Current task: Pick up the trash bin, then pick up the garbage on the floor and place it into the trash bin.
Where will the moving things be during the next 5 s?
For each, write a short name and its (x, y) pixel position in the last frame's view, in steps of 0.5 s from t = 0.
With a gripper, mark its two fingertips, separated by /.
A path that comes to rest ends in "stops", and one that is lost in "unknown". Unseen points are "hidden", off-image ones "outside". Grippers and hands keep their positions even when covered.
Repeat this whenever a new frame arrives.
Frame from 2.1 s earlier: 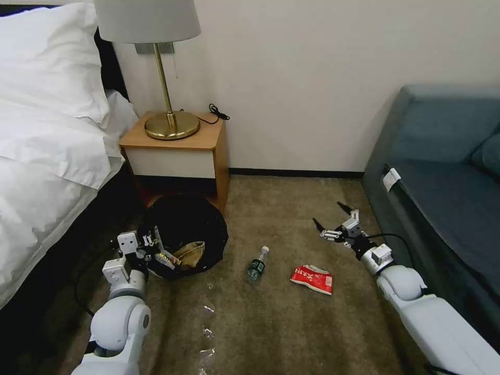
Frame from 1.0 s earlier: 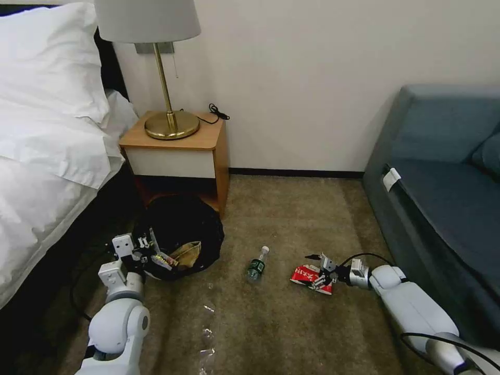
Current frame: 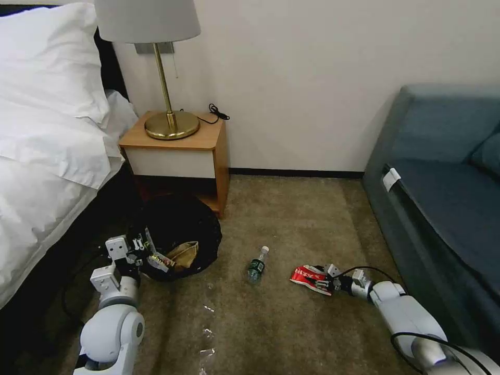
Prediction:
red and white wrapper: (312, 279) (312, 279) (309, 265) (285, 219) (227, 176) (185, 193) (175, 215) (170, 234) (170, 251) (170, 252) (170, 255)
robot's right gripper: (314, 267)/(307, 278) (312, 271)/(312, 271) (312, 267)/(312, 267) (293, 209)/(293, 209) (233, 170)/(233, 170) (191, 188)/(191, 188) (181, 209)/(180, 210) (188, 200)/(171, 213) (225, 180)/(198, 197) (268, 198)/(245, 213) (269, 227)/(248, 237)

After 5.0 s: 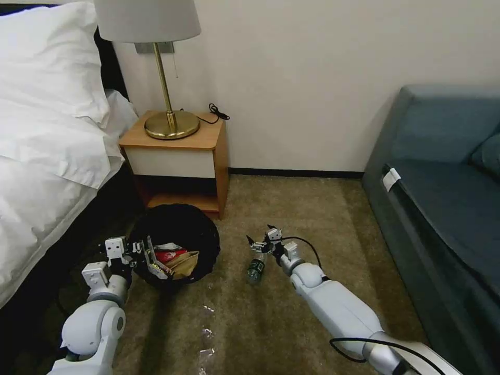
trash bin with black liner: (174, 246) (178, 246) (182, 247) (182, 247) (182, 247) (182, 247) (183, 244) (184, 242) stops
red and white wrapper: (170, 255) (172, 255) (176, 255) (175, 255) (175, 255) (175, 255) (177, 253) (180, 251) (182, 250) (183, 249) (179, 249)
plastic bottle with green label: (257, 266) (257, 266) (257, 266) (257, 263) (256, 260) (265, 236) (250, 196) (221, 191) (202, 214) (193, 241) (187, 255)
robot's left gripper: (137, 235)/(139, 235) (142, 235)/(144, 235) (146, 236)/(148, 236) (146, 238)/(147, 237) (145, 237)/(146, 236) (143, 237)/(145, 236) (147, 234)/(148, 233) (147, 234)/(148, 233) (153, 232)/(154, 232) (154, 231)/(155, 231) (147, 232)/(149, 232)
robot's right gripper: (269, 227)/(248, 237) (270, 243)/(246, 244) (271, 259)/(247, 260) (264, 264)/(242, 264) (263, 267)/(253, 268) (268, 247)/(263, 247) (258, 193)/(252, 193) (213, 196)/(207, 197) (207, 228)/(200, 230) (219, 224)/(195, 230) (260, 190)/(228, 193)

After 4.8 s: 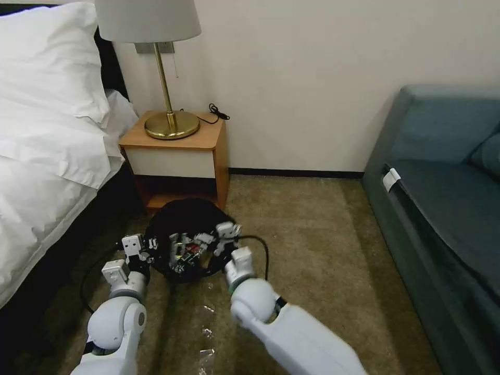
trash bin with black liner: (189, 240) (186, 239) (187, 236) (178, 234) (181, 235) (184, 235) stops
red and white wrapper: (184, 249) (174, 249) (177, 248) (171, 247) hidden hidden hidden hidden hidden hidden hidden
plastic bottle with green label: (187, 256) (188, 254) (191, 252) (185, 246) (191, 243) (196, 239) hidden hidden hidden hidden hidden
robot's left gripper: (152, 232)/(153, 231) (151, 228)/(152, 227) (151, 229)/(153, 228) (141, 229)/(142, 229) (152, 240)/(153, 239) (146, 244)/(154, 236) (125, 223)/(154, 214) (135, 210)/(168, 211) (145, 213)/(177, 216) (150, 223)/(181, 224) (149, 226)/(179, 227)
robot's right gripper: (231, 212)/(200, 218) (343, 182)/(310, 181) (431, 217)/(390, 207) (426, 224)/(386, 214) (413, 223)/(374, 215) (406, 224)/(368, 217) (403, 224)/(365, 217) (407, 224)/(369, 219) (390, 222)/(354, 221) (398, 216)/(360, 215) (397, 214)/(359, 214)

